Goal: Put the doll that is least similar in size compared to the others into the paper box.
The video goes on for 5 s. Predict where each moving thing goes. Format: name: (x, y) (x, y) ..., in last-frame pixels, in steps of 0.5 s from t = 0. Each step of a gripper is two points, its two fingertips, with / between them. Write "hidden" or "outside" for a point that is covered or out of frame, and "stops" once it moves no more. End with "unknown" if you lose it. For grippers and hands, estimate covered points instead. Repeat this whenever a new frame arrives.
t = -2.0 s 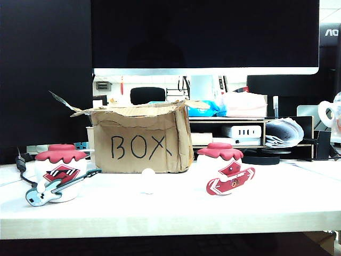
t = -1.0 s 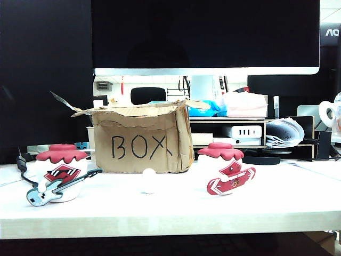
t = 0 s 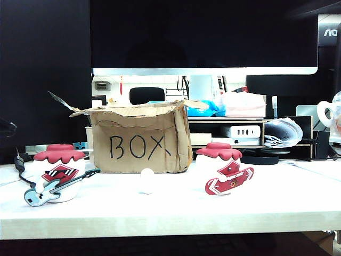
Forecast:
small white doll: (149, 181) (149, 181) (149, 181) (149, 181) (149, 181) (150, 182) (153, 186) (156, 178) (158, 143) (160, 91) (162, 63)
red and white doll with skateboard: (224, 169) (224, 169) (224, 169) (224, 169) (224, 169) (226, 169) (234, 169) (238, 169) (246, 168) stops
robot's left gripper: (16, 130)/(16, 130) (16, 130)/(16, 130) (16, 130)/(16, 130) (16, 130)/(16, 130) (16, 130)/(16, 130) (16, 130)/(16, 130) (16, 129)/(16, 129) (16, 129)/(16, 129) (16, 129)/(16, 129) (16, 129)/(16, 129) (16, 119)/(16, 119)
robot's right gripper: (301, 9)/(302, 10) (166, 120)/(166, 121) (107, 153)/(149, 155) (116, 162)/(152, 161) (123, 169)/(157, 167) (125, 177)/(154, 174) (139, 192)/(154, 189) (139, 189)/(151, 188) (141, 139)/(153, 139) (143, 93)/(155, 96) (152, 54)/(161, 56)

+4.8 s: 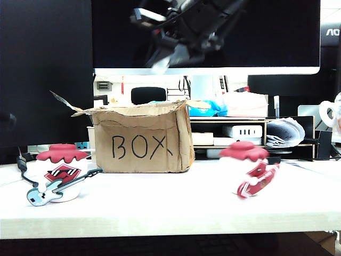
robot's left gripper: (16, 123)/(16, 123) (16, 118)/(16, 118) (15, 117)/(15, 117) outside outside stops
robot's right gripper: (148, 63)/(158, 65) (134, 74)/(158, 78) (174, 29)/(174, 29) outside outside outside outside outside outside outside outside

